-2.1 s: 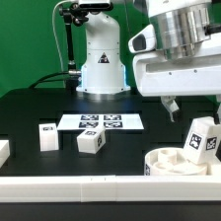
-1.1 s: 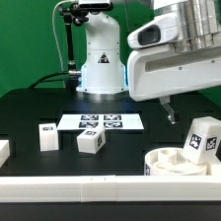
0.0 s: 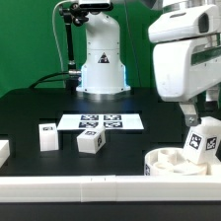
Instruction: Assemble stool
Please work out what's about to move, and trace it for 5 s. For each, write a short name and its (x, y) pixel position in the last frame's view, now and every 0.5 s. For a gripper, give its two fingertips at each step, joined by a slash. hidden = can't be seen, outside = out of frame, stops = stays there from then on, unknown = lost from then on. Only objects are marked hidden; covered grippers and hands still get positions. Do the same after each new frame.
white stool leg: (203, 141) (203, 141) (203, 141) (203, 141) (204, 142) (202, 143) (203, 144) (203, 144) (203, 144) (202, 144) (199, 145)
gripper: (197, 123)/(209, 113) (204, 124)/(199, 115) (219, 130)/(194, 124) outside/(189, 129) (212, 134)/(194, 131) (208, 134)/(194, 130) (202, 135)/(197, 130) (199, 134)/(202, 130) (193, 136)/(206, 131) (191, 135)/(210, 131) (189, 135)/(210, 132)

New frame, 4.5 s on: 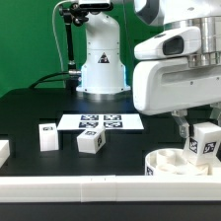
white stool leg: (202, 144) (199, 145) (196, 145) (193, 144) (195, 143) (192, 143) (186, 145) stops
round white stool seat: (176, 166) (176, 166) (176, 166) (176, 166) (176, 166) (174, 164) (172, 164) stops
gripper: (191, 135)/(210, 131) (189, 135)/(210, 132) (187, 134)/(210, 133) (188, 133)/(208, 134) (194, 132)/(208, 135) (202, 130)/(209, 134) (203, 126)/(216, 134) (200, 121)/outside (192, 119)/outside (188, 120)/outside (187, 118)/outside

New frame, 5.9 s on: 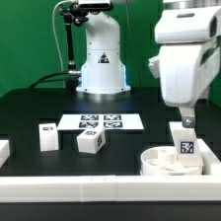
white stool leg: (186, 145) (186, 145) (186, 145) (185, 145) (185, 145) (186, 145) (188, 145) (189, 145) (193, 146) (198, 146) (200, 146)
round white stool seat: (172, 164) (172, 164) (171, 164) (171, 164) (171, 164) (171, 164) (172, 164) (173, 164) (175, 165) stops
gripper: (191, 125)/(200, 111) (192, 128)/(187, 113) (190, 137)/(180, 122) (187, 140)/(181, 128) (184, 138)/(181, 130) (180, 138)/(187, 130) (177, 137)/(192, 130) (176, 135)/(195, 131) (185, 134)/(207, 134) (191, 133)/(211, 135) (195, 132)/(212, 136)

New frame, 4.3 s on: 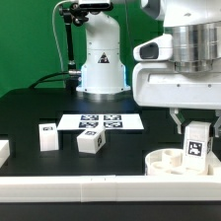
white stool leg: (198, 146) (199, 146) (202, 146) (205, 146) (203, 146) (200, 146) stops
gripper: (189, 133)/(211, 135) (193, 132)/(212, 136) (199, 131)/(213, 137) (208, 132)/(213, 138) (211, 131)/(208, 139) (205, 126)/(206, 141) (185, 114)/(197, 124) (171, 114)/(196, 121) (144, 115)/(174, 118) (120, 116)/(158, 117) (117, 118)/(157, 117)

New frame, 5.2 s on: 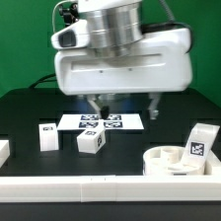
white stool leg: (92, 140) (92, 140) (92, 140) (92, 140) (92, 140) (92, 140) (92, 140) (92, 140) (92, 140) (92, 140) (95, 134)
gripper: (106, 118)/(145, 118) (67, 123)/(101, 124) (65, 128)/(97, 130) (61, 134)/(92, 137) (62, 132)/(91, 135) (69, 132)/(98, 135) (69, 136)/(98, 139) (75, 142)/(104, 144) (77, 145)/(106, 147) (79, 145)/(104, 148) (83, 145)/(98, 146)

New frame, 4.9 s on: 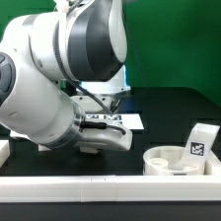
white stool leg: (92, 140) (106, 110) (123, 113) (136, 110) (146, 112) (153, 114) (151, 121) (151, 125) (152, 127) (152, 129) (152, 127)
gripper: (84, 146)/(99, 147) (95, 119)/(112, 121) (120, 115)/(138, 118) (127, 114)/(146, 117) (135, 114)/(156, 114) (142, 113)/(165, 113) (148, 120)/(171, 119) (139, 120)/(163, 119) (137, 121)/(161, 120) (140, 121)/(163, 121) (139, 117)/(162, 117)

